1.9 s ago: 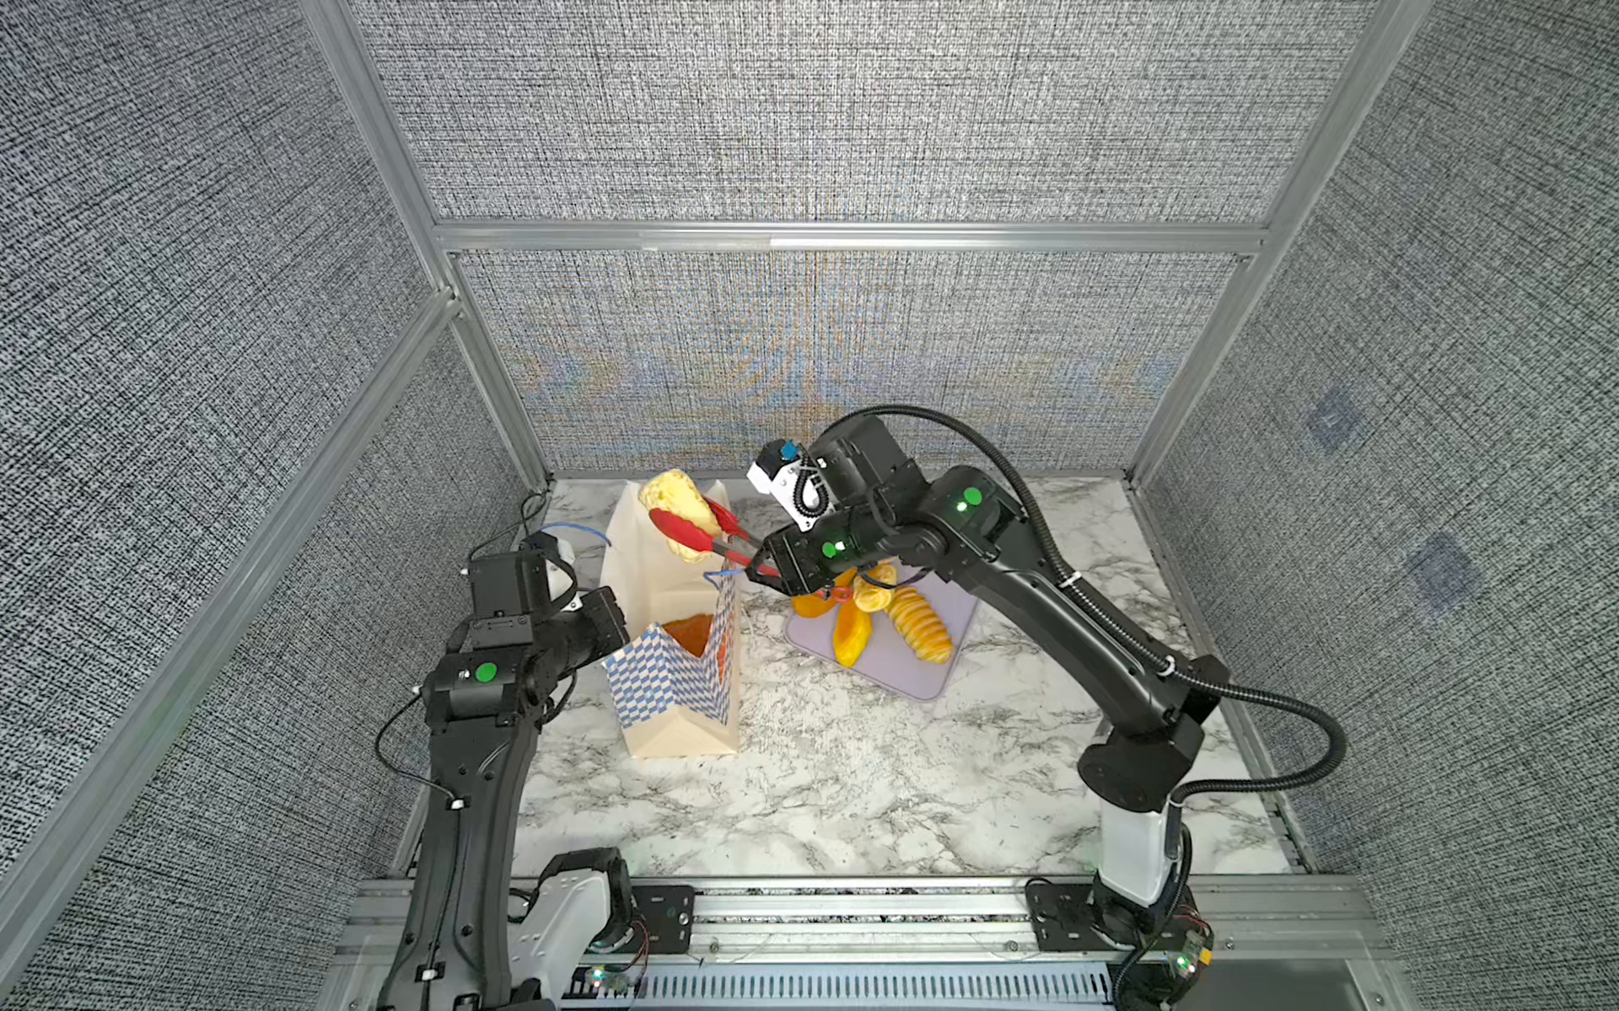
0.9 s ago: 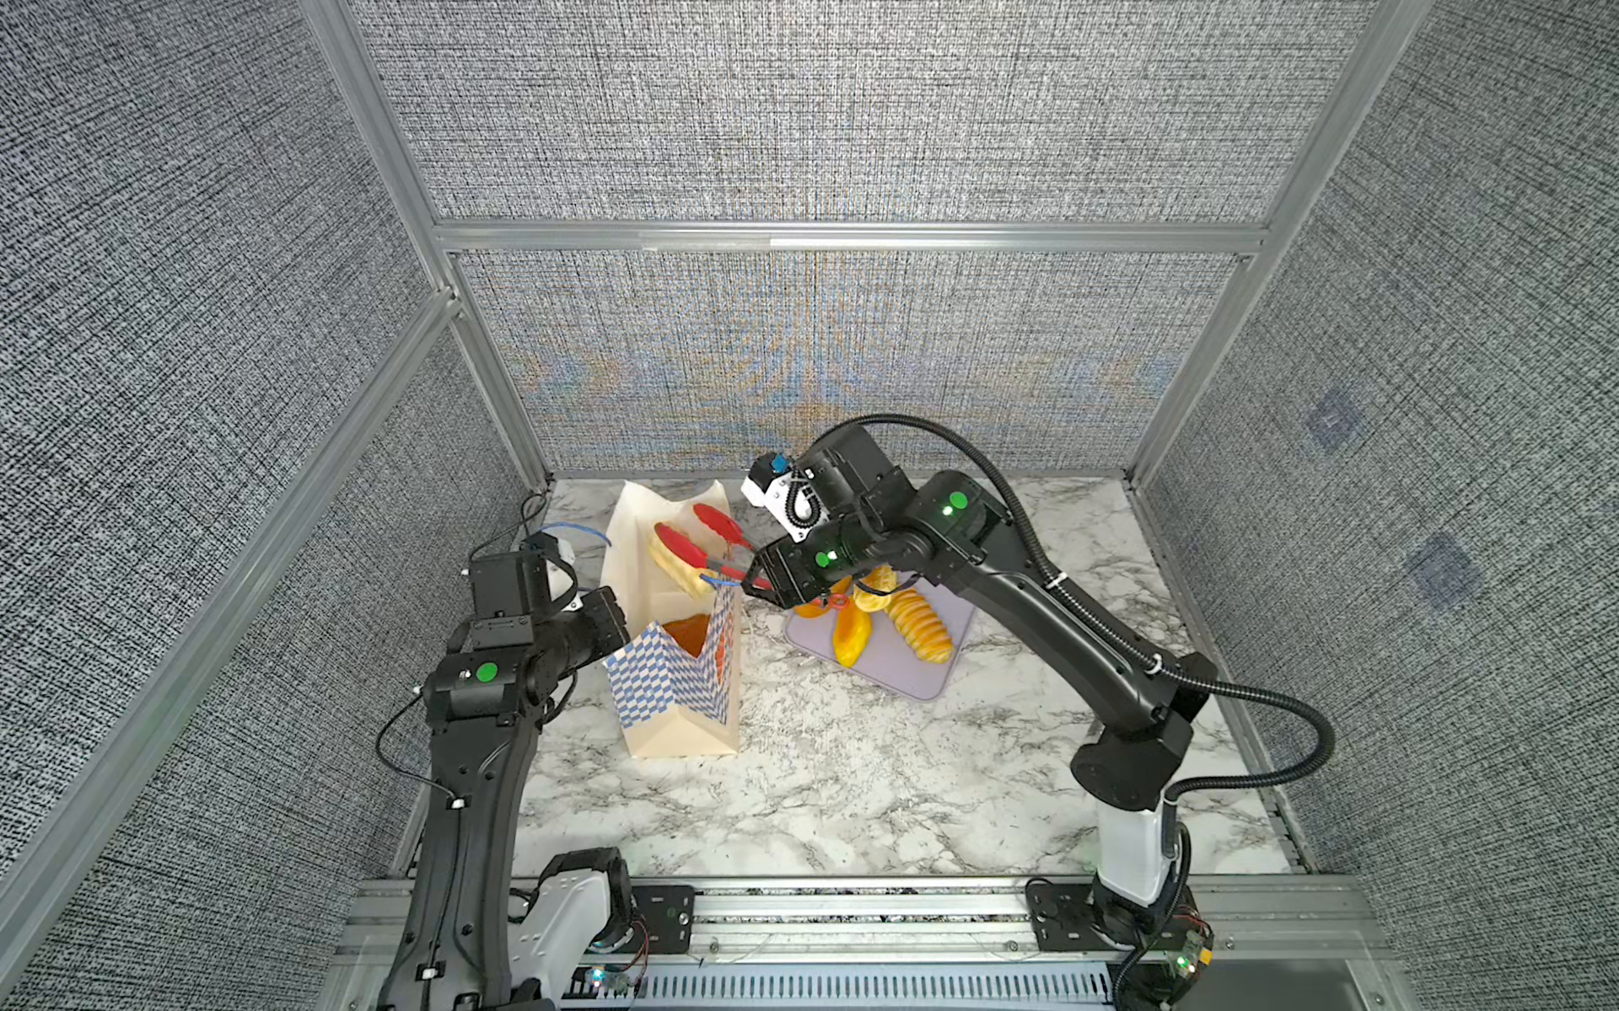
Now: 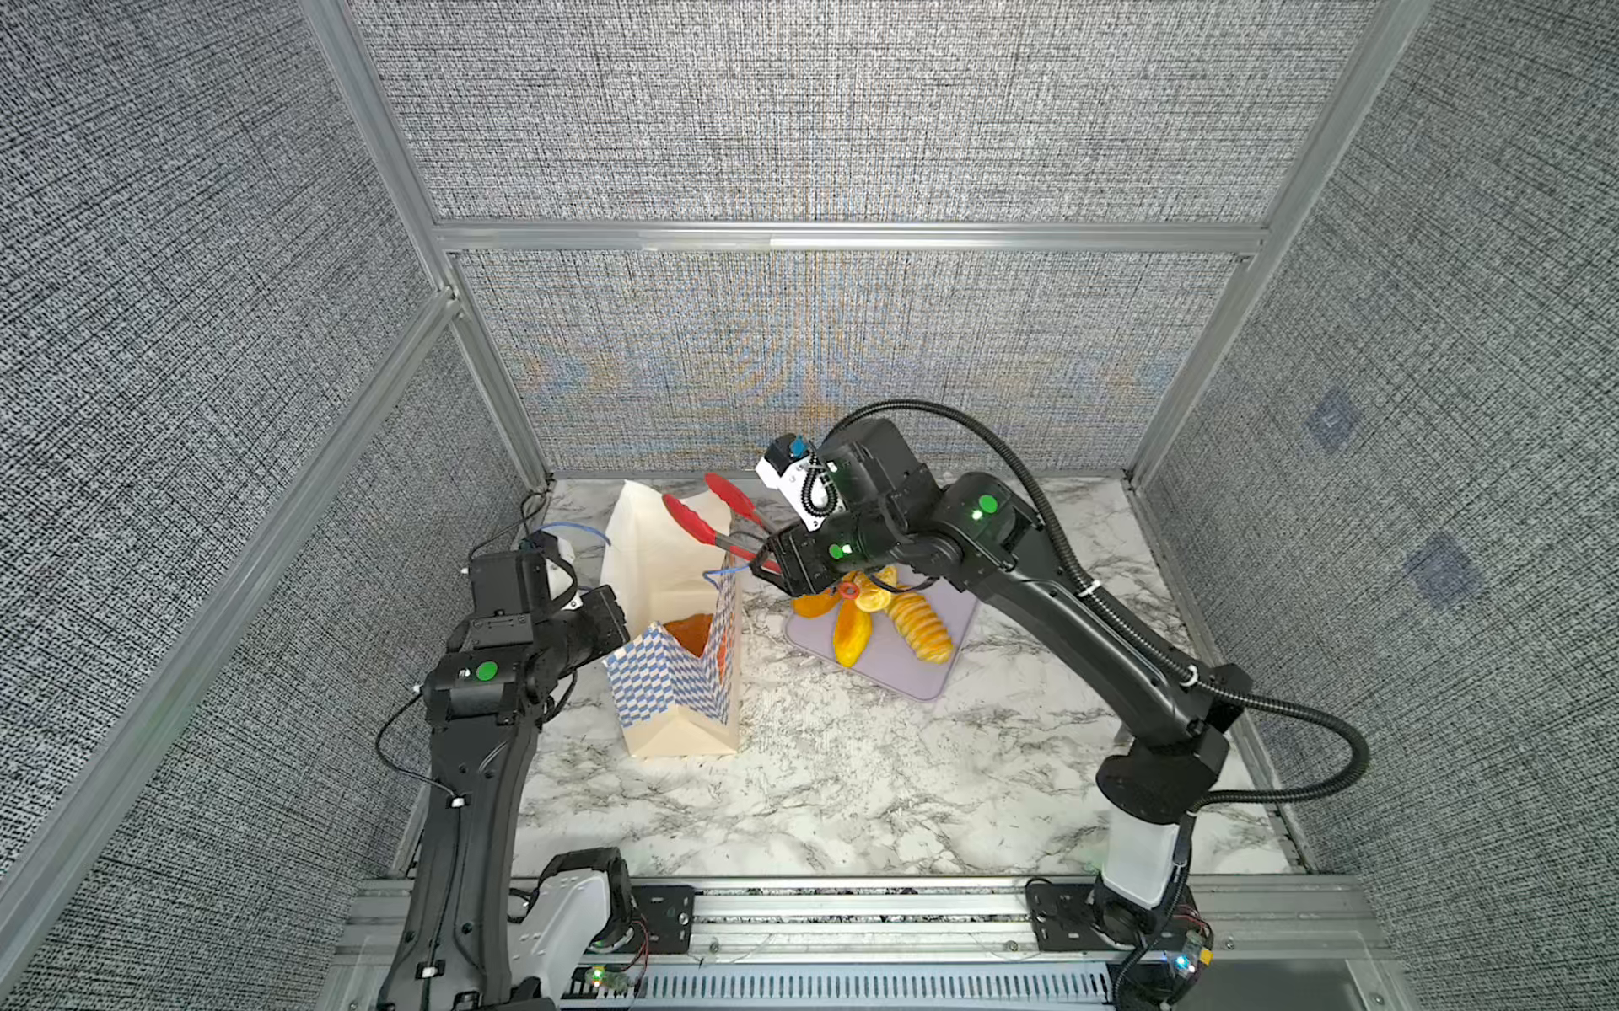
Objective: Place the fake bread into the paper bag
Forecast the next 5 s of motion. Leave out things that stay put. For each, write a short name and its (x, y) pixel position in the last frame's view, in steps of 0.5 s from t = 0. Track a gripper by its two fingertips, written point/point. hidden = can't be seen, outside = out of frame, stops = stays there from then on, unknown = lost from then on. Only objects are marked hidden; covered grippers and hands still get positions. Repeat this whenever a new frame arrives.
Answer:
red-tipped tongs: (744, 538) (802, 511) (882, 519) (917, 555) (928, 590) (945, 609) (967, 629) (960, 639) stops
robot's right gripper: (754, 566)/(786, 547) (806, 536)/(840, 520) (873, 536)/(908, 527) (917, 582)/(951, 578) (912, 609)/(944, 608) (932, 620)/(965, 621) (950, 648)/(984, 648) (945, 658)/(984, 658) stops

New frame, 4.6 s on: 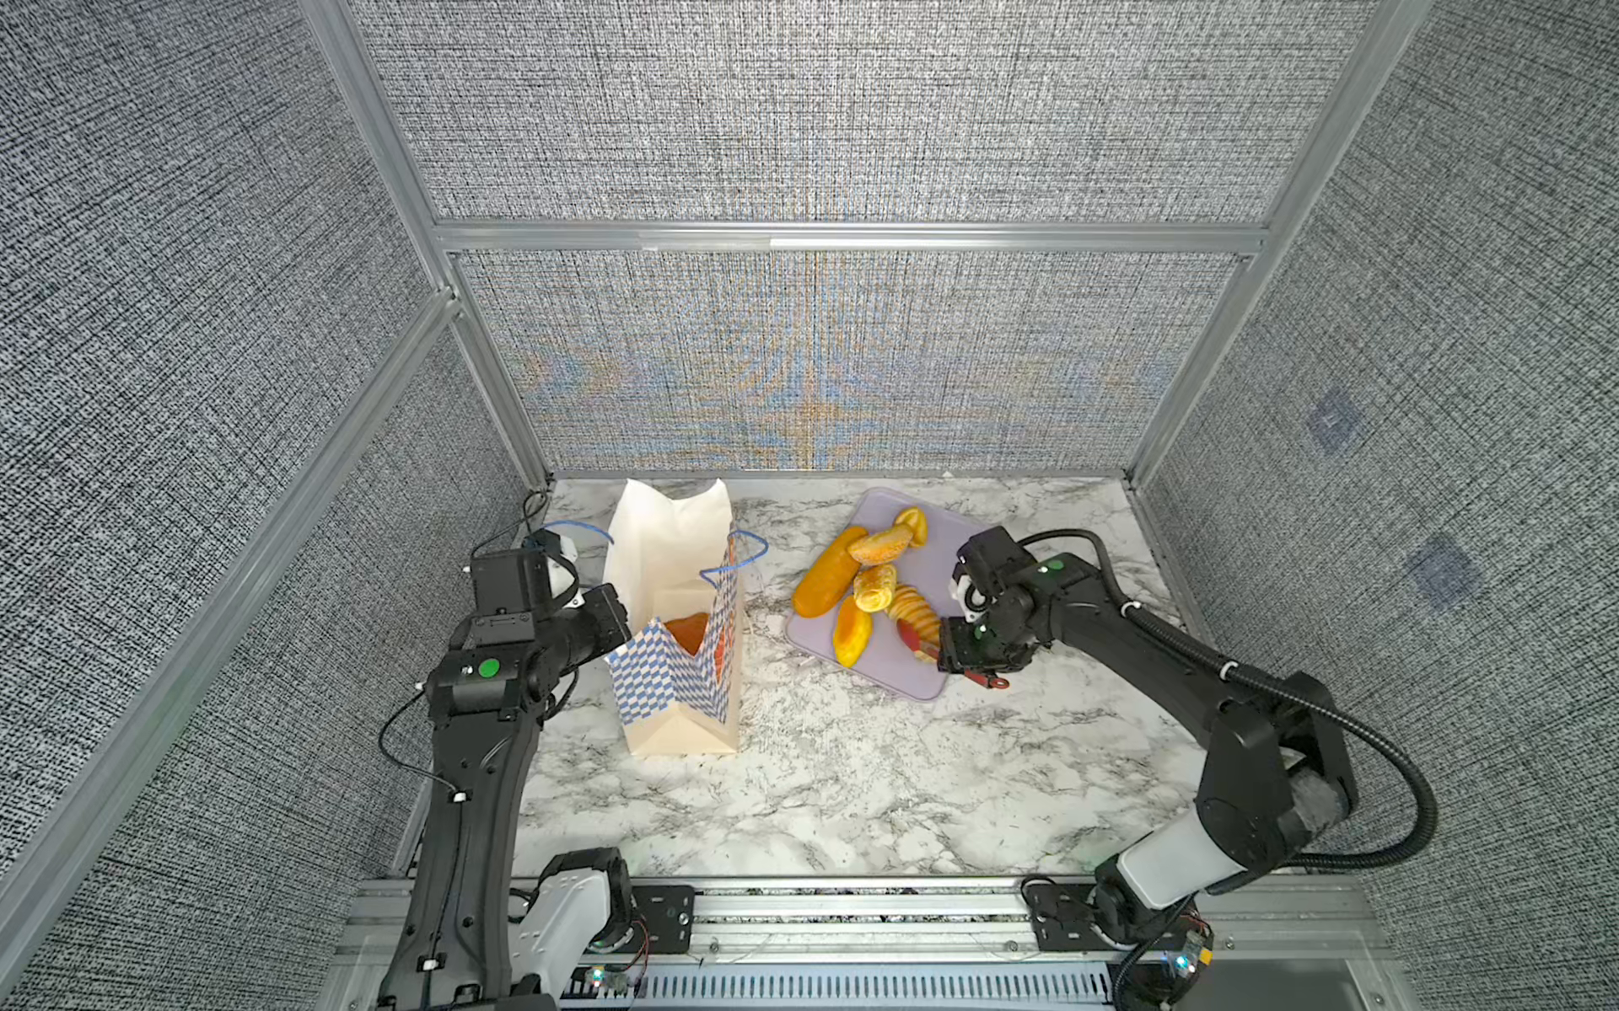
ridged spiral bread: (918, 622) (926, 621) (935, 620) (945, 619) (954, 609) (948, 592) (928, 570) (891, 534) (865, 490) (816, 469) (755, 460)
red-tipped tongs: (951, 650) (960, 650) (969, 651) (980, 654) (989, 645) (988, 631) (974, 613) (947, 583) (927, 547) (882, 524) (823, 515)
robot's right gripper: (940, 667)/(974, 666) (949, 667)/(978, 665) (960, 667)/(988, 665) (975, 668)/(1004, 666) (984, 659)/(1014, 658) (990, 652)/(1020, 651) (968, 633)/(996, 633) (945, 603)/(969, 605) (925, 566)/(947, 569) (886, 542)/(906, 545) (833, 529)/(853, 529)

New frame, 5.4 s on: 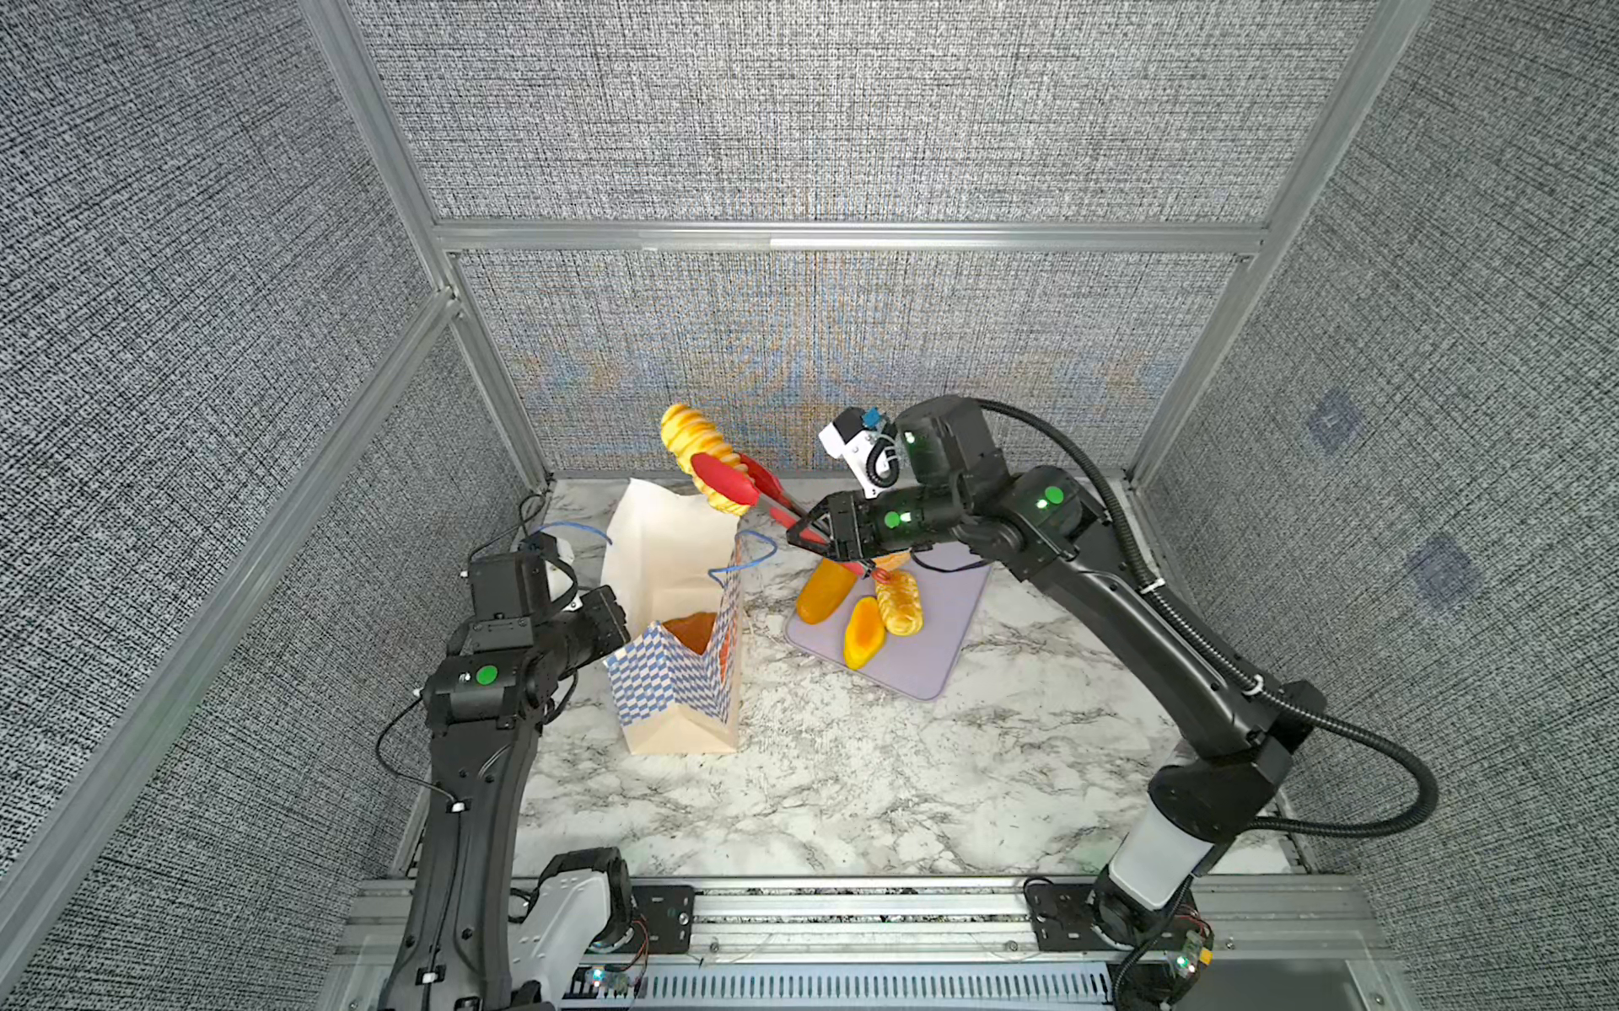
ridged spiral bread: (708, 457) (683, 479) (668, 500) (663, 508) (664, 524) (668, 531) (676, 537) (687, 618) (709, 607) stops
red-tipped tongs: (777, 513) (753, 532) (739, 548) (734, 556) (734, 570) (739, 576) (741, 576) (741, 565) (736, 555) (756, 534) (813, 519)
robot's right gripper: (790, 536)/(810, 533) (764, 557)/(787, 549) (754, 574)/(779, 564) (750, 581)/(774, 570) (748, 594)/(772, 582) (750, 601)/(775, 589) (750, 602)/(779, 588) (745, 597)/(779, 580) (742, 587)/(776, 571) (756, 568)/(791, 551) (811, 549)/(847, 535)

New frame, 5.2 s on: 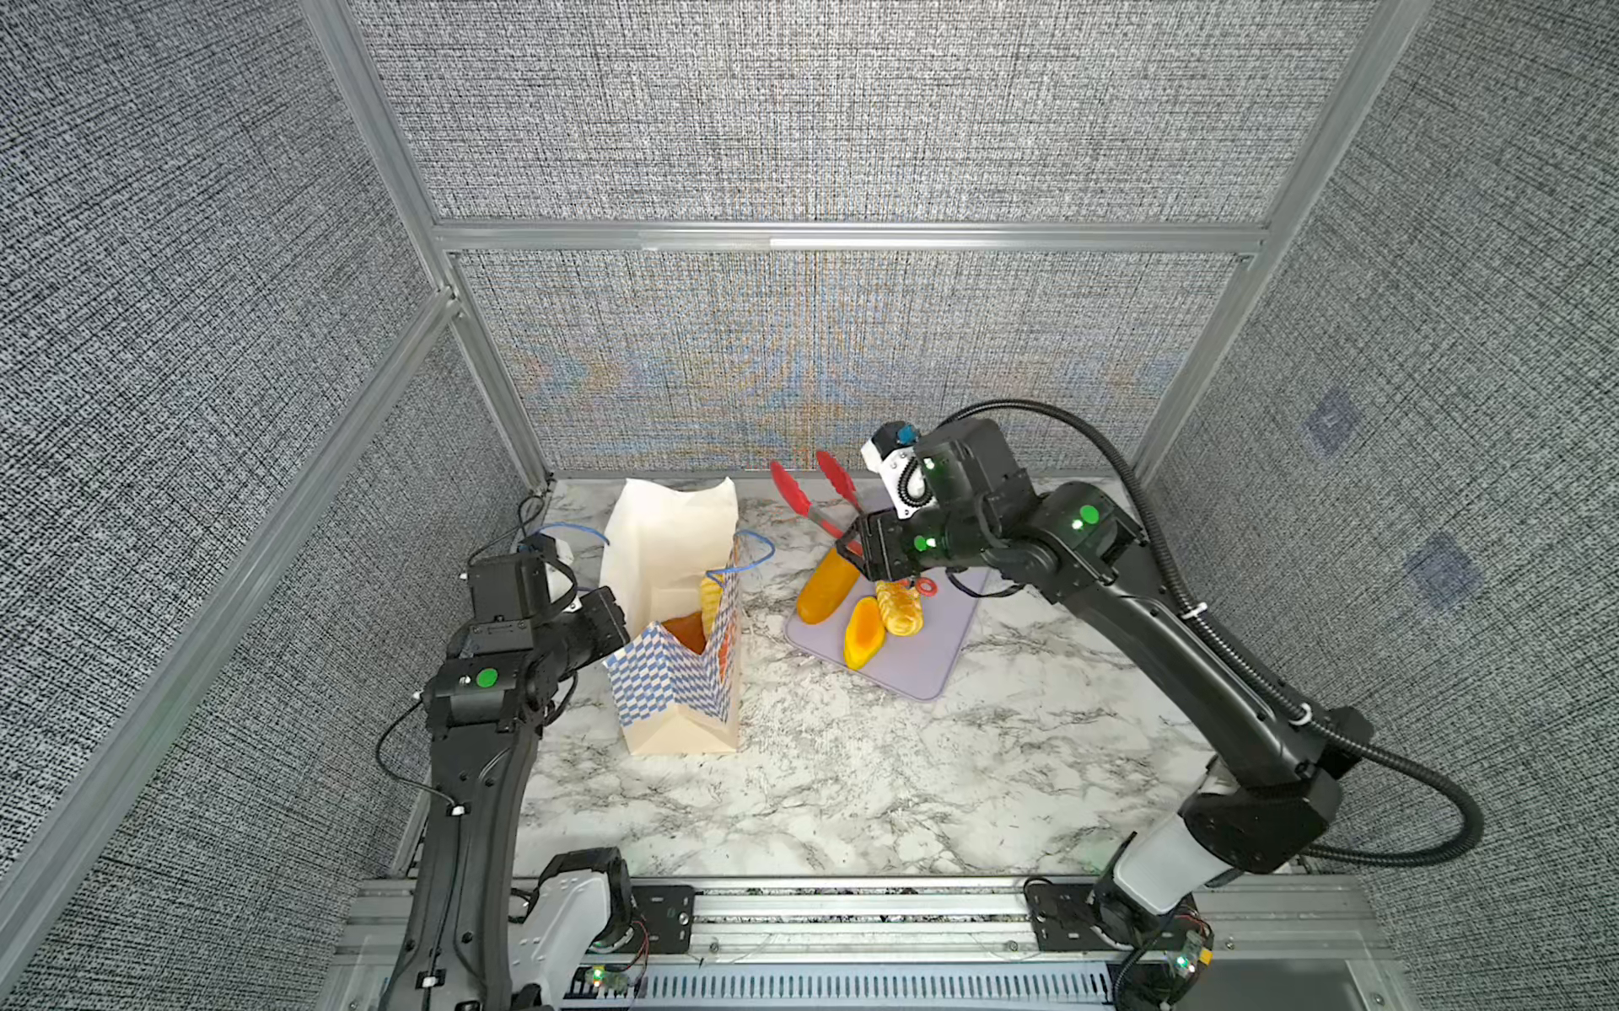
red-tipped tongs: (842, 516) (906, 531) (922, 539) (936, 547) (936, 556) (934, 561) (929, 562) (925, 563) (923, 563) (924, 557) (926, 543)
robot's right gripper: (839, 545)/(875, 535) (894, 552)/(929, 550) (915, 561)/(948, 565) (923, 564)/(954, 572) (925, 571)/(955, 581) (922, 573)/(952, 589) (915, 571)/(942, 589) (908, 571)/(934, 590) (907, 570)/(928, 587) (912, 567)/(931, 582) (919, 556)/(937, 570)

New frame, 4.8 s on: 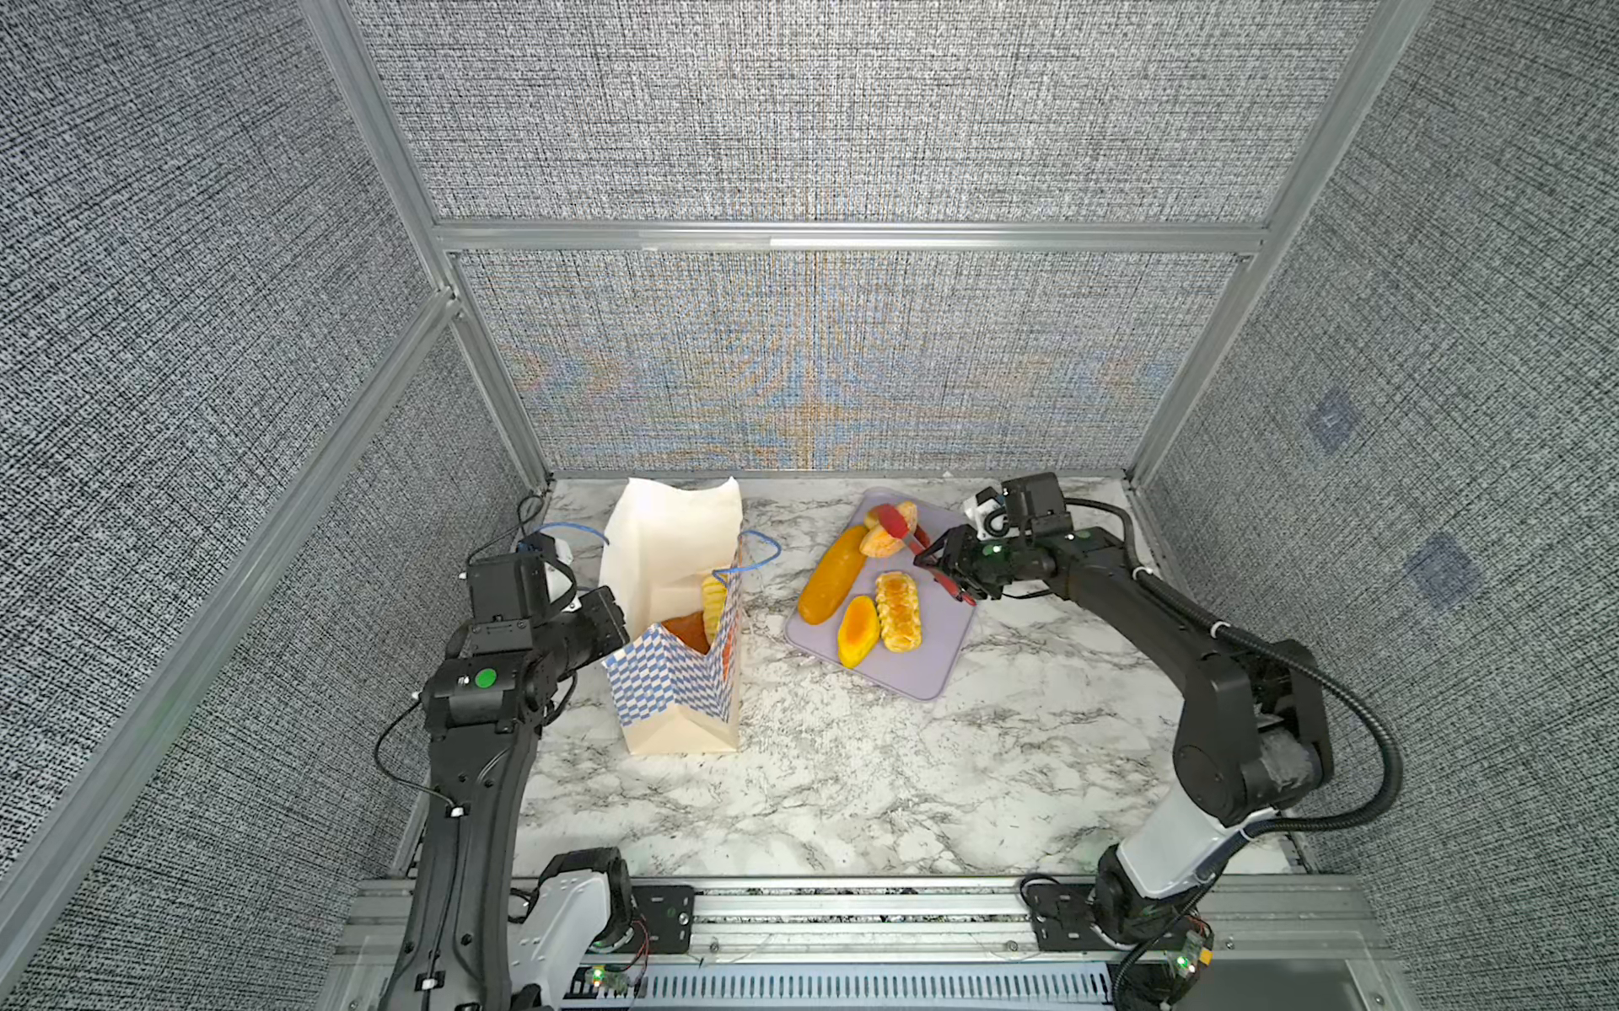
small tan oval roll: (888, 528) (885, 505) (853, 473) (804, 468) (754, 473) (717, 490) (701, 518) (701, 551) hidden hidden hidden
red-tipped tongs: (926, 551) (926, 531) (901, 511) (860, 505) (812, 511) (775, 520) (756, 541) (756, 543) (764, 537) (777, 526) (846, 509)
robot's right gripper: (915, 561)/(934, 575) (918, 544)/(936, 557) (895, 528)/(913, 536) (860, 529)/(879, 531) (822, 536)/(841, 533) (787, 546)/(807, 539) (767, 566)/(791, 556) (765, 574)/(792, 561) (767, 569)/(795, 556) (782, 560)/(812, 546) (843, 534)/(876, 526)

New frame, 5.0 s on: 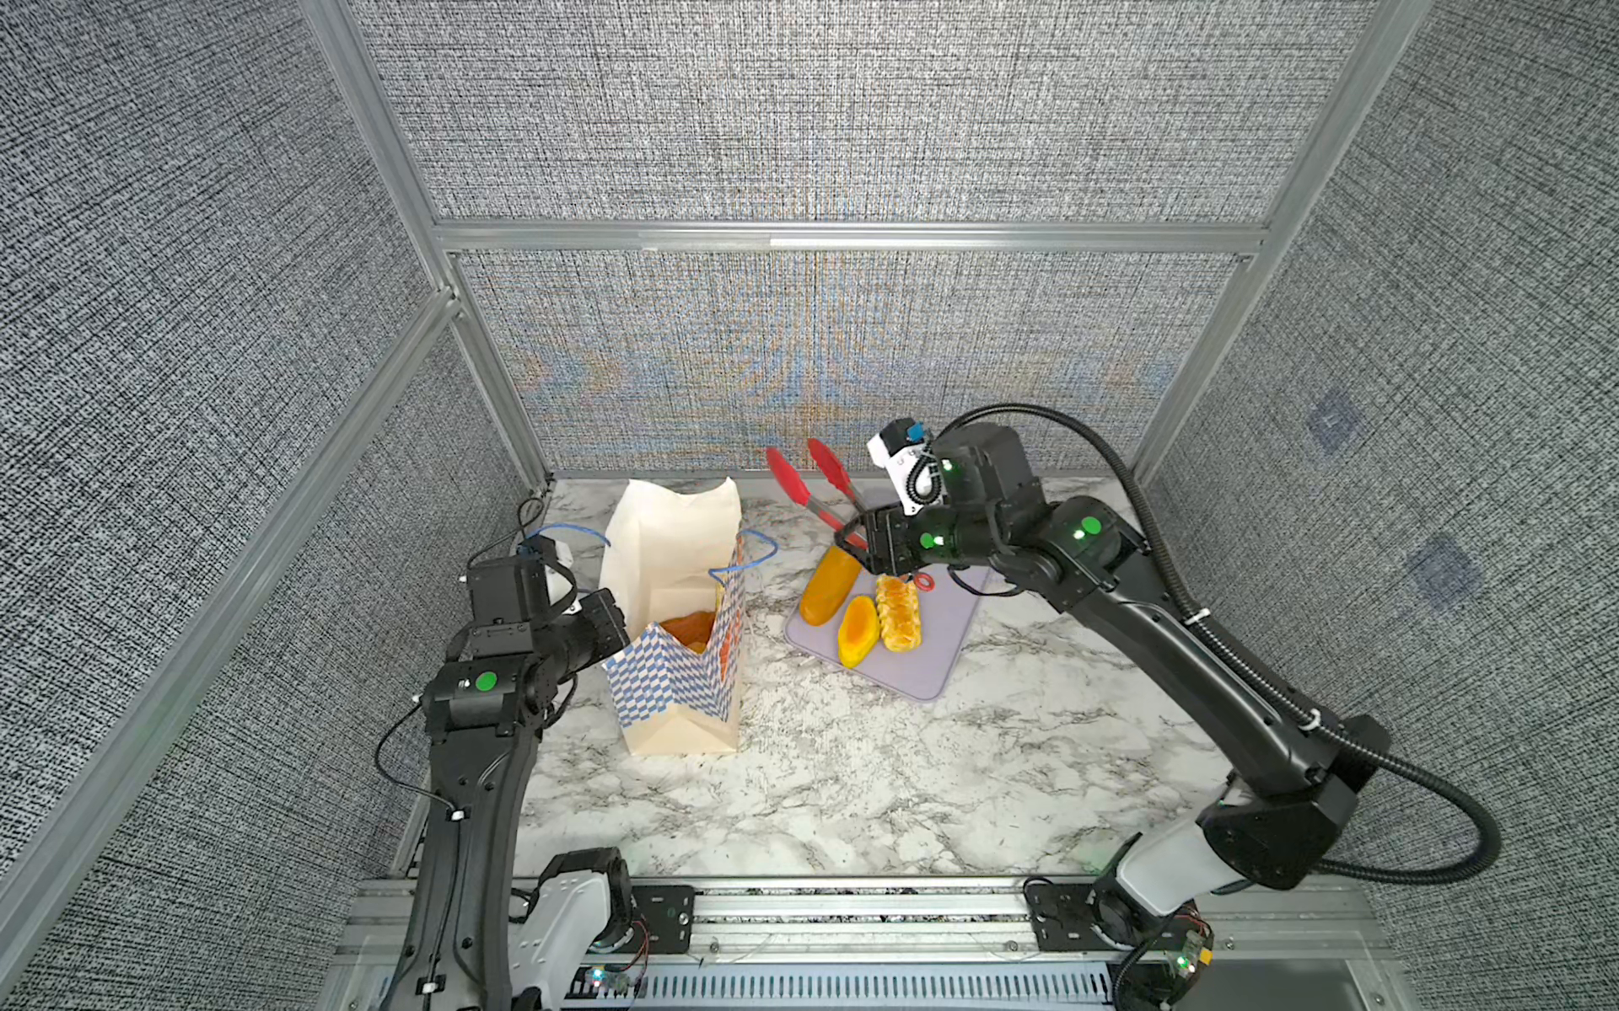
red-tipped tongs: (842, 508) (902, 517) (917, 561) (923, 596) (921, 610) (916, 609) (913, 612) (916, 609) (921, 604) (924, 596) (927, 588)
robot's right gripper: (838, 536)/(871, 527) (891, 538)/(923, 538) (906, 583)/(938, 584) (908, 612)/(942, 614) (911, 625)/(946, 627) (904, 622)/(942, 625) (903, 624)/(941, 626) (906, 626)/(938, 627) (913, 619)/(942, 620) (919, 609)/(946, 611) (923, 603)/(949, 605)

